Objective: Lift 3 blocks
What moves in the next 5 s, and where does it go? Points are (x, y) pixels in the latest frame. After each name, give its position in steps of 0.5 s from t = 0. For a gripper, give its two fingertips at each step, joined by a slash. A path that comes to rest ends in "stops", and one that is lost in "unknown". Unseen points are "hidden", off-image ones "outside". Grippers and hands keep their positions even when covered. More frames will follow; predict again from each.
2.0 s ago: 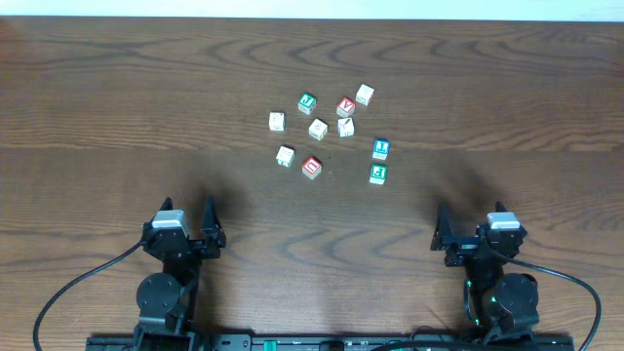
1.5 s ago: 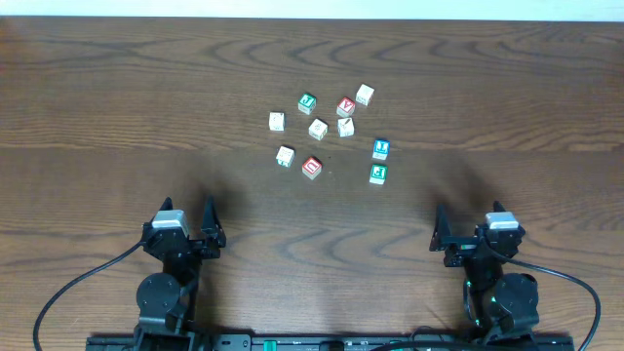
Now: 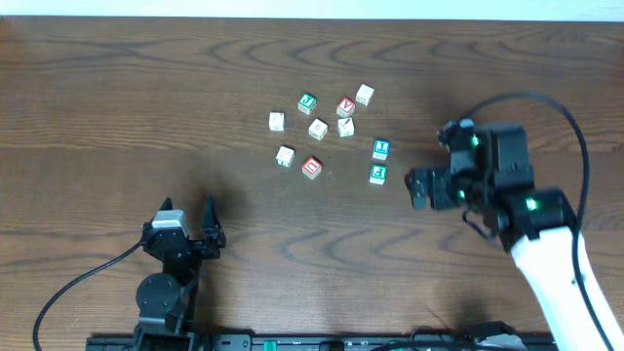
robot's right gripper: (407, 179)/(455, 172) (405, 148)/(405, 148) (395, 134)/(396, 134) (383, 151)/(415, 154) (373, 143)/(403, 149) (373, 144)/(394, 150) (377, 148)/(387, 150) (407, 148)/(418, 150) (361, 182)/(371, 182) (345, 194)/(357, 193) (340, 197)/(361, 195)

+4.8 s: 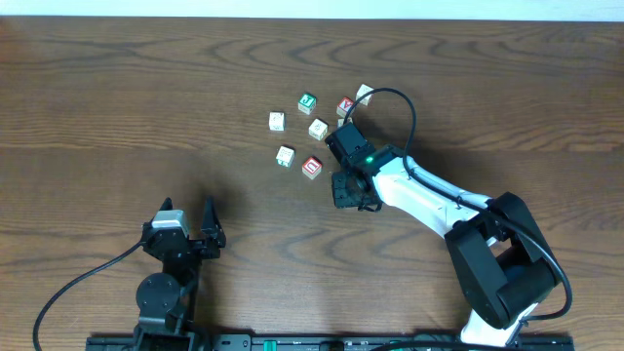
green letter block: hidden hidden hidden (377, 174) (377, 176) (375, 181) (373, 189) (372, 195) (372, 196) (370, 196) (366, 196)
robot's right gripper: (341, 196)/(359, 195) (332, 169)/(350, 167) (372, 134)/(372, 134) (371, 152)/(371, 152) (388, 162)/(388, 162) (384, 161)/(384, 161) (373, 176)/(373, 176) (373, 182)/(373, 182) (401, 191)/(401, 191) (378, 191)/(378, 191) (372, 189)/(372, 189)

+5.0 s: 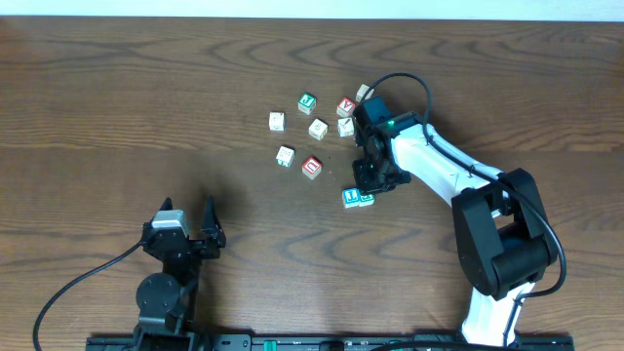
robot's left gripper: (168, 202)/(205, 198) (168, 202)/(205, 198) (193, 197)/(228, 198) (219, 167)/(252, 172) (275, 168)/(306, 183) (303, 163)/(331, 179) (306, 148)/(329, 160) (299, 148)/(319, 160) (303, 157)/(314, 164) (302, 161)/(311, 166) (302, 171)/(312, 174)
robot's right gripper: (372, 189)/(372, 189) (396, 171)/(396, 171) (412, 154)/(412, 154) (417, 146)/(417, 146) (434, 144)/(434, 144) (446, 136)/(446, 136) (440, 147)/(440, 147) (435, 158)/(436, 158) stops

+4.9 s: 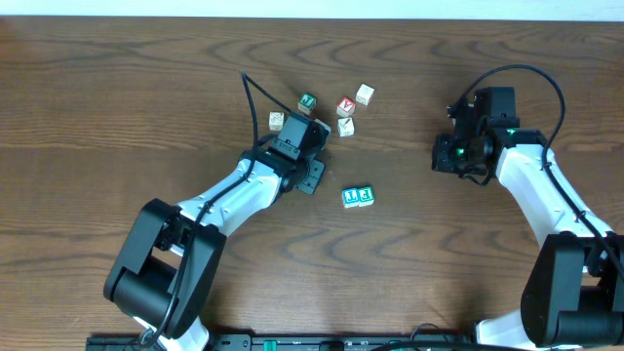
robot's left gripper: (300, 167)/(310, 170) (312, 184)/(323, 185) (319, 199)/(330, 198) (322, 201)/(332, 200) (327, 196)/(338, 194) (320, 200)/(341, 197) (317, 201)/(344, 196) (320, 198)/(341, 195) (302, 205)/(323, 201) (315, 213)/(317, 213) (327, 214)/(329, 214)

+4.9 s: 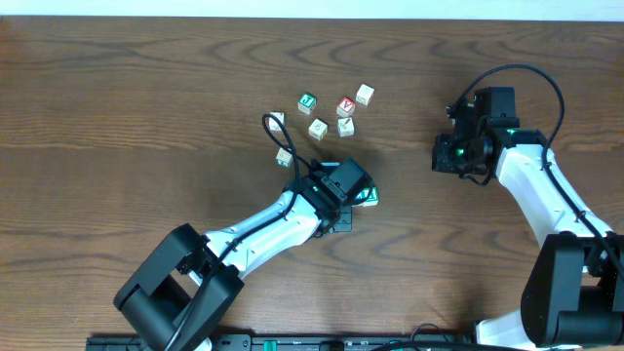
robot's left gripper: (325, 216)/(327, 216) (330, 211)/(332, 211) (332, 208)/(334, 208) (335, 205)/(337, 205) (338, 202)/(340, 202) (337, 194)/(338, 194) (309, 185)/(310, 185) (316, 194)/(318, 194) (322, 201)/(323, 201) (326, 201)/(328, 201) (328, 201)/(329, 201)
robot's right gripper: (435, 157)/(436, 157) (435, 157)/(436, 157) (435, 157)/(436, 157) (435, 157)/(436, 157) (435, 157)/(436, 157) (435, 157)/(436, 157) (435, 157)/(436, 157) (435, 157)/(436, 158) (435, 157)/(436, 158) (435, 158)/(435, 158) (409, 171)/(409, 171)

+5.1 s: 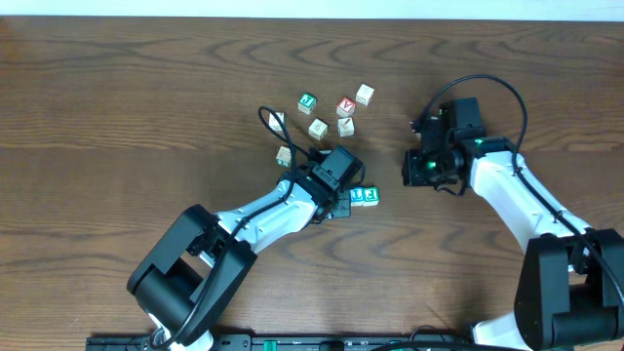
robot's right gripper: (402, 172)/(402, 172) (395, 182)/(395, 182) (391, 193)/(391, 193) (376, 192)/(376, 192) (375, 195)/(375, 195) (372, 195)/(372, 195) stops

